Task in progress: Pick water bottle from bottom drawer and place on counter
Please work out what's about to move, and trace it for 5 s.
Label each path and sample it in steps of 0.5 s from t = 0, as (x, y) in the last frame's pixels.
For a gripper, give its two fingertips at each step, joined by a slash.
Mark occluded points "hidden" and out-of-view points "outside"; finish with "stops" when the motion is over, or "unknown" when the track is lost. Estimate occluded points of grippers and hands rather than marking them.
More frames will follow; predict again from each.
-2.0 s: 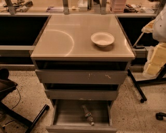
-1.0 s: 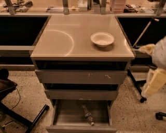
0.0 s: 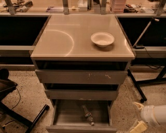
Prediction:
robot gripper: (133, 103)/(129, 132) (131, 110)/(126, 132) (123, 111)/(117, 132) (113, 109)/(102, 128) (108, 108)/(95, 126) (105, 108)/(93, 124) (105, 106)/(90, 118) (104, 107)/(89, 119) (99, 109)/(82, 124) (100, 109)/(83, 123) (101, 110)/(85, 125)

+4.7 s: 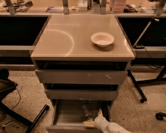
clear plastic water bottle: (88, 115) (88, 115) (88, 115) (88, 115) (88, 115) (88, 115) (88, 114) (88, 114) (89, 114) (90, 113) (91, 111)
robot gripper: (100, 109)/(83, 123) (102, 111)/(85, 126) (102, 111)/(86, 127) (102, 110)/(85, 124) (100, 106)/(83, 117) (100, 107)/(83, 118) (99, 108)/(82, 120) (98, 110)/(83, 120) (96, 111)/(85, 119) (94, 113)/(87, 117) (94, 111)/(89, 115)

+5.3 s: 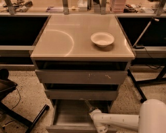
clear plastic water bottle: (92, 109) (93, 108) (95, 107) (98, 107) (101, 106) (101, 102) (100, 98) (105, 88) (110, 79) (115, 69) (120, 61)
robot gripper: (95, 109)/(90, 112) (97, 108)/(91, 112) (99, 107)/(93, 111) (103, 107)/(96, 111) (107, 107)/(99, 110) (106, 103)/(99, 106) (106, 99)/(98, 102) (111, 88)/(103, 92) (116, 78)/(107, 81) (121, 68)/(112, 71) (127, 59)/(117, 62)

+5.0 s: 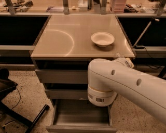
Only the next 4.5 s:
clear plastic water bottle: (120, 61) hidden hidden hidden hidden (79, 19) (77, 26) (78, 29) (79, 30) (80, 30)
robot gripper: (127, 59)/(117, 62) (129, 27)/(118, 30) (101, 0)/(88, 4) (77, 2)/(65, 5) (77, 10)/(65, 14) (81, 18)/(70, 23) (82, 28)/(71, 34) (84, 31)/(72, 37) (85, 31)/(73, 37) (87, 31)/(74, 37)

